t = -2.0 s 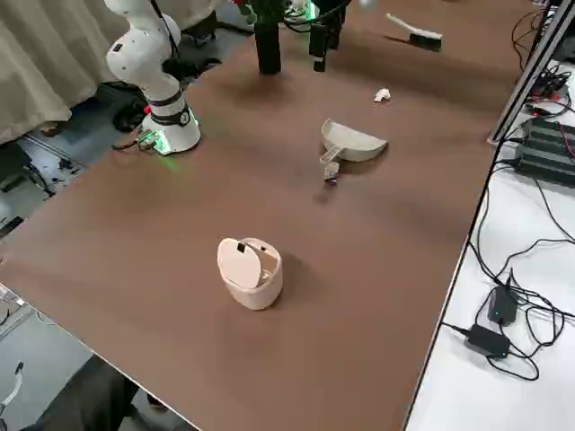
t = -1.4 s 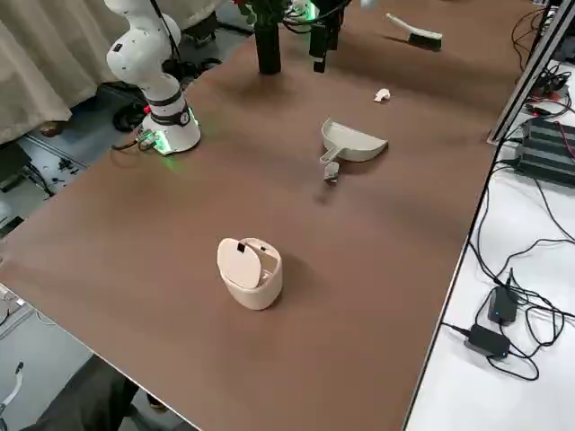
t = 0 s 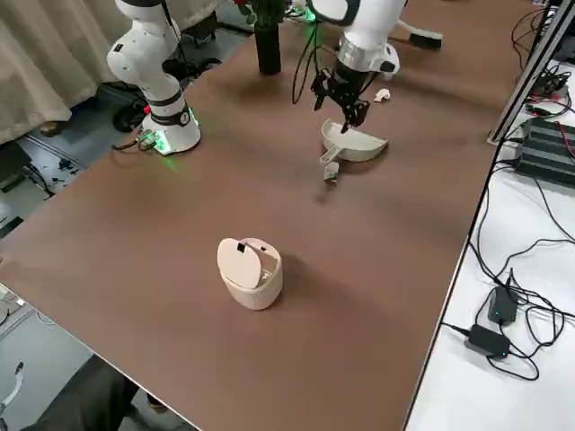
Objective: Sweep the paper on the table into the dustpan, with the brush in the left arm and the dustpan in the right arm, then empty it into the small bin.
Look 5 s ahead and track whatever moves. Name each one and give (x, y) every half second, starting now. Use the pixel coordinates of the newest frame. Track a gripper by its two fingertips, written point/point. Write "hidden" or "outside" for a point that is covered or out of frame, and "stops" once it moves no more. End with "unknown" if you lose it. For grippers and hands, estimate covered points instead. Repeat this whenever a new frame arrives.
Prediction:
pale grey-green dustpan: (352, 143) (352, 143) (352, 143) (352, 143) (352, 143) (352, 143) (352, 143) (352, 142) (352, 140) (353, 135) (359, 122)
white hand brush with black bristles: (419, 35) (419, 35) (419, 35) (422, 32) (427, 29) (432, 27) (431, 31) (409, 55) (395, 67) (383, 77) (382, 78)
robot's left gripper: (404, 5)/outside (397, 21)/(402, 14) (395, 27)/(399, 21) (395, 26)/(397, 23) (399, 24)/(401, 21) (411, 13)/(413, 10) (408, 18)/(410, 16) (382, 43)/(385, 40) (364, 57)/(367, 54) (356, 60)/(359, 57) (355, 61)/(358, 58)
robot's right gripper: (343, 131)/(318, 110) (350, 150)/(323, 135) (348, 163)/(322, 150) (343, 165)/(318, 153) (340, 166)/(317, 155) (338, 165)/(319, 156) (337, 165)/(320, 157) (335, 160)/(324, 155) (334, 160)/(325, 155) (336, 153)/(328, 149) (340, 136)/(332, 131)

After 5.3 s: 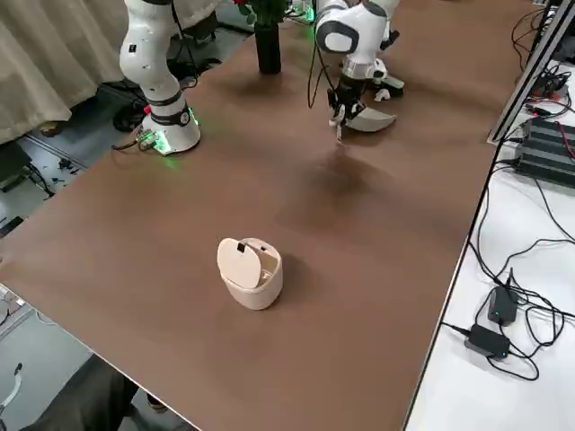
pale grey-green dustpan: (363, 115) (364, 108) (364, 107) (364, 107) (364, 108) (365, 114) (368, 110) (372, 106) (377, 116) (382, 130) (387, 144)
white hand brush with black bristles: (381, 78) (376, 82) (371, 84) (367, 86) (364, 86) (370, 83) (407, 52) (444, 21) (447, 20) (442, 25) (436, 30)
crumpled white paper: (383, 95) (378, 97) hidden hidden hidden (368, 114) (372, 110) (375, 107) (379, 118) (384, 133) (388, 148)
robot's left gripper: (354, 63)/(357, 60) (351, 65)/(354, 62) (345, 70)/(348, 67) (342, 74)/(345, 71) (333, 76)/(337, 74) (342, 70)/(345, 68) (373, 43)/(376, 40) (417, 16)/(418, 12) (431, 0)/outside (424, 3)/(426, 1) (414, 16)/(417, 14)
robot's right gripper: (343, 123)/(335, 119) (343, 114)/(336, 109) (343, 112)/(336, 107) (343, 111)/(336, 107) (342, 113)/(336, 108) (343, 120)/(336, 115) (345, 119)/(339, 113) (345, 115)/(339, 109) (342, 115)/(336, 108) (344, 118)/(341, 110) (342, 122)/(345, 114)

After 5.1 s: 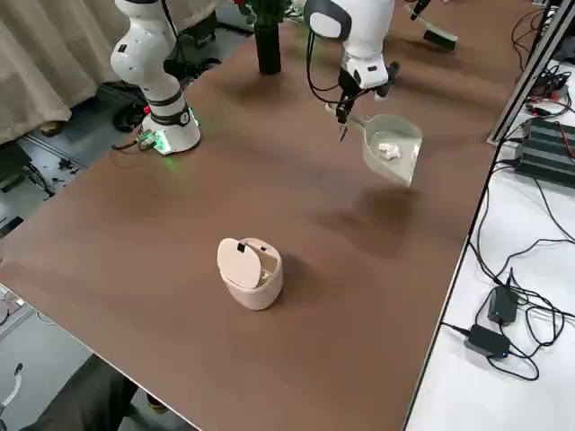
pale grey-green dustpan: (388, 147) (379, 164) (370, 180) (358, 193) (331, 195) (305, 196) (284, 198) (270, 201) (257, 204) (249, 204) (249, 202)
crumpled white paper: (389, 151) (379, 169) (369, 187) (357, 201) (334, 203) (312, 205) (294, 207) (282, 212) (270, 216) (262, 220) (261, 221)
robot's left gripper: (413, 18)/(415, 16) (410, 21)/(412, 19) (409, 24)/(411, 21) (409, 24)/(412, 20) (425, 7)/outside outside outside outside outside outside outside
robot's right gripper: (342, 122)/(346, 114) (350, 125)/(360, 120) (344, 127)/(355, 124) (330, 144)/(342, 142) (313, 153)/(326, 153) (317, 140)/(329, 143) (299, 137)/(311, 140) (295, 140)/(306, 143) (282, 144)/(294, 147) (272, 140)/(284, 144) (266, 139)/(278, 142)

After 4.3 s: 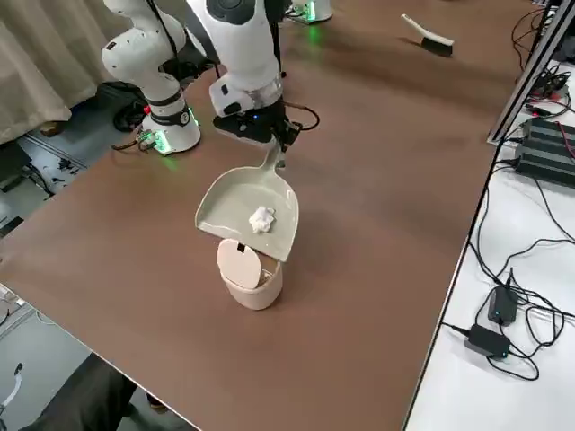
pale grey-green dustpan: (249, 206) (249, 203) (248, 203) (247, 203) (246, 204) (255, 197) (264, 189) (273, 182) (337, 137) (345, 141) (339, 158)
robot's right gripper: (273, 144)/(285, 148) (269, 138)/(281, 142) (261, 141)/(273, 143) (258, 141)/(270, 144) (254, 139)/(266, 141) (247, 139)/(259, 141) (246, 139)/(258, 141) (268, 118)/(281, 117) (301, 83)/(311, 79) (314, 96)/(313, 90) (323, 151)/(313, 145)

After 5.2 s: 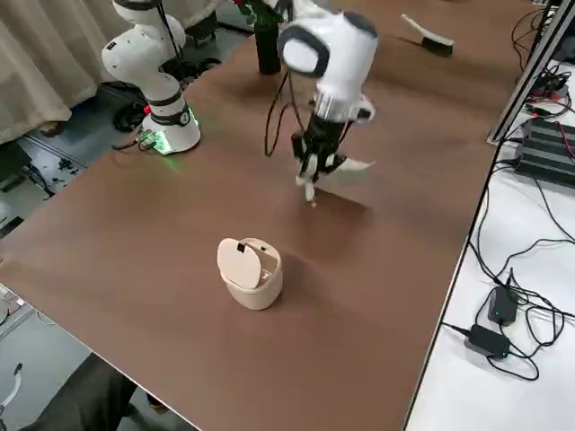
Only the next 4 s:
robot's right gripper: (314, 180)/(304, 174) (314, 190)/(305, 185) (317, 180)/(309, 174) (317, 180)/(308, 174) (322, 180)/(308, 171) (342, 163)/(317, 144) (348, 145)/(329, 121) (348, 132)/(353, 110) (340, 84)/(358, 65)

